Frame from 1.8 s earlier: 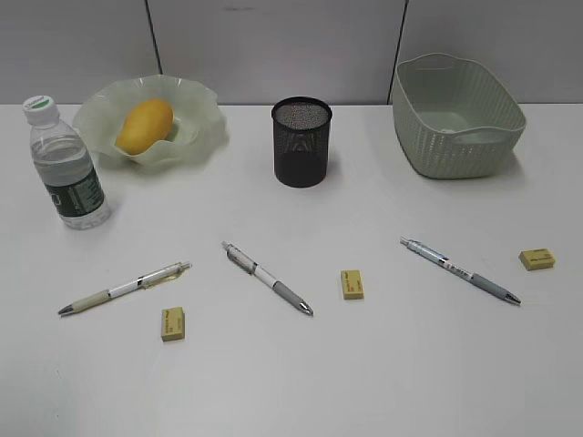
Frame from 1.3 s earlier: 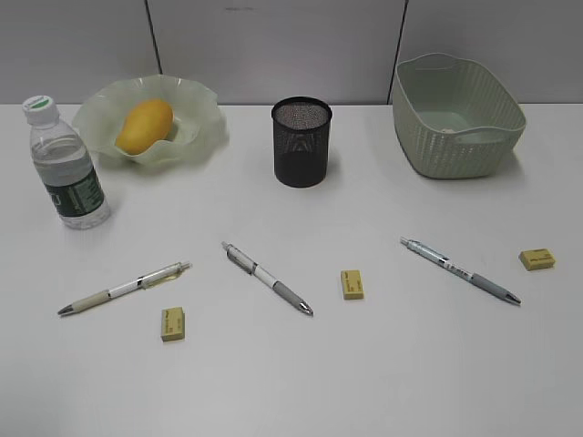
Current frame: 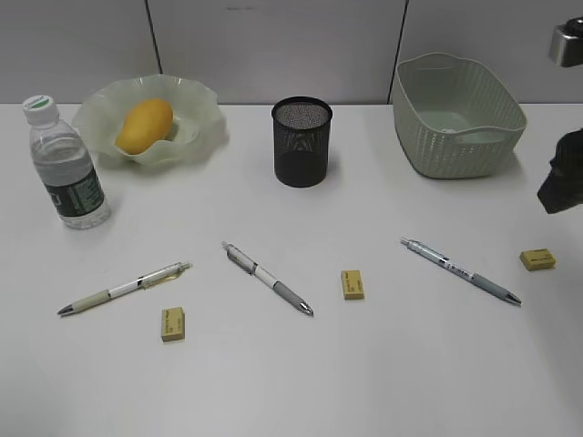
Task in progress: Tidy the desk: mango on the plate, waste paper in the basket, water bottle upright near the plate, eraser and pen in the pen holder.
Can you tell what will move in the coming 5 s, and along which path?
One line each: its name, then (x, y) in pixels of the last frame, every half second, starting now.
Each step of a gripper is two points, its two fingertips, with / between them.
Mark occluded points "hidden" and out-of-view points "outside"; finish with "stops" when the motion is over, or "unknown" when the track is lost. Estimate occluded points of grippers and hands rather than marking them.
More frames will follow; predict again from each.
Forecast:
light blue pen with grey grip: (461, 270) (461, 270) (461, 270) (461, 270) (461, 270) (458, 274) (421, 192) (355, 42) (315, 23) (290, 68) (291, 99)
robot's right gripper: (553, 201)/outside (484, 222)/(521, 204) (446, 251)/(476, 231) (441, 271)/(466, 251) (435, 282)/(459, 262) (444, 272)/(451, 267) (416, 226)/(424, 222) (341, 26)/(350, 26) outside (280, 62)/(289, 61) (282, 75)/(293, 72)

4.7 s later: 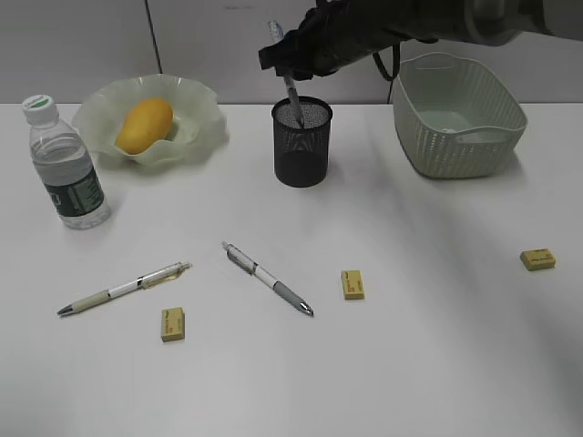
light blue pen with grey grip: (288, 76) (292, 112) (305, 124) (312, 129) stops
robot's right gripper: (281, 69)/(290, 67) (276, 79)/(300, 73) (277, 100)/(306, 91) (336, 139)/(365, 126) (348, 117)/(382, 107) (423, 161)/(464, 149) (562, 266)/outside outside outside outside outside

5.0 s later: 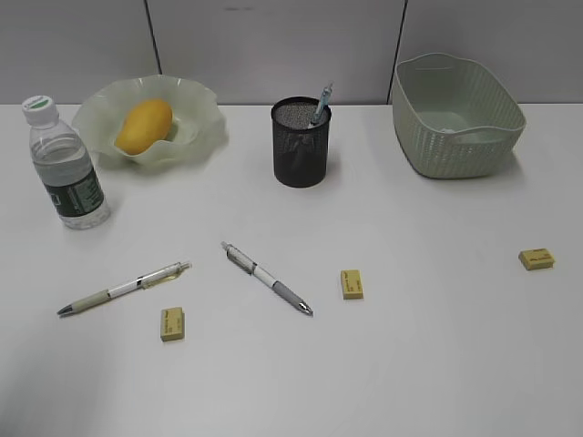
white pen with beige grip: (125, 289) (125, 289) (125, 289) (125, 289) (125, 289) (124, 289) (116, 288) (108, 287) (172, 164) (245, 46) (281, 38)
robot's left gripper: outside outside/(33, 151) (68, 208)/(98, 234) (102, 245)/(127, 270) (122, 257)/(144, 281) (129, 260)/(147, 283) (132, 266)/(140, 276) (127, 283)/(132, 290) (174, 160)/(181, 165) outside (284, 11)/(294, 10)

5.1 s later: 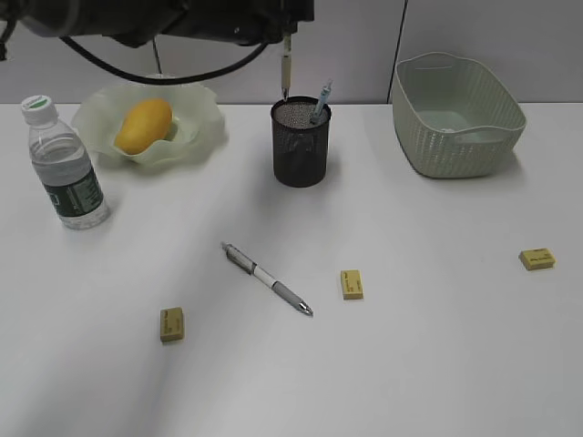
white pen with beige grip: (287, 45) (301, 101) (309, 127) stops
robot's left gripper: (285, 27)/(294, 26) (289, 69)/(302, 68) (282, 60)/(315, 58) (287, 34)/(322, 37) (223, 116)/(255, 128) (181, 65)/(220, 71) (36, 131)/(76, 149) outside outside outside outside
robot's right gripper: outside outside outside outside outside outside outside outside outside outside (491, 210)/(541, 186)

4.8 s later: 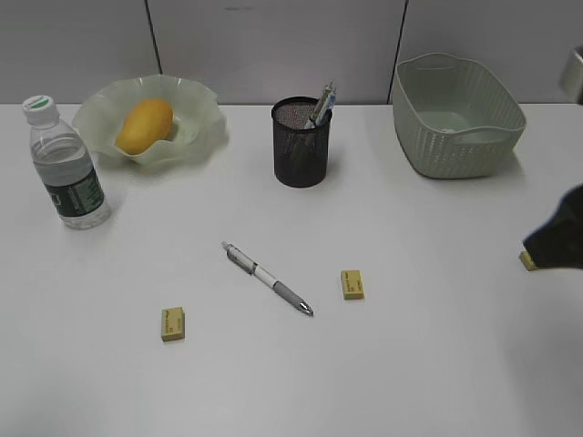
white pen with grey grip: (268, 279) (268, 279) (268, 279) (268, 279) (268, 279) (268, 279) (268, 279) (265, 264) (242, 178) (286, 60) (346, 7)
robot's right gripper: (540, 252)/outside (423, 150)/(468, 134) (306, 162)/(347, 143) (239, 241)/(276, 212) (248, 279)/(280, 248) (241, 289)/(271, 260) (244, 294)/(269, 270) (265, 275)/(271, 269) (228, 180)/(235, 174) (250, 27)/(259, 22) outside

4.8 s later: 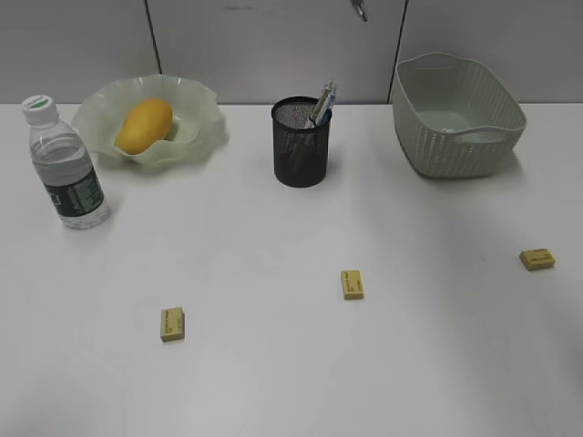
white pen with grey grip: (358, 6) (327, 7) (291, 19) (280, 45) (281, 81) (294, 105) (308, 129) stops
robot's right gripper: outside outside (279, 3)/(288, 0) (278, 40)/(286, 37) (276, 82)/(283, 79) (268, 90)/(294, 81) (290, 69)/(321, 59) (368, 110)/(403, 94) (430, 124)/(469, 104) (538, 164)/outside outside

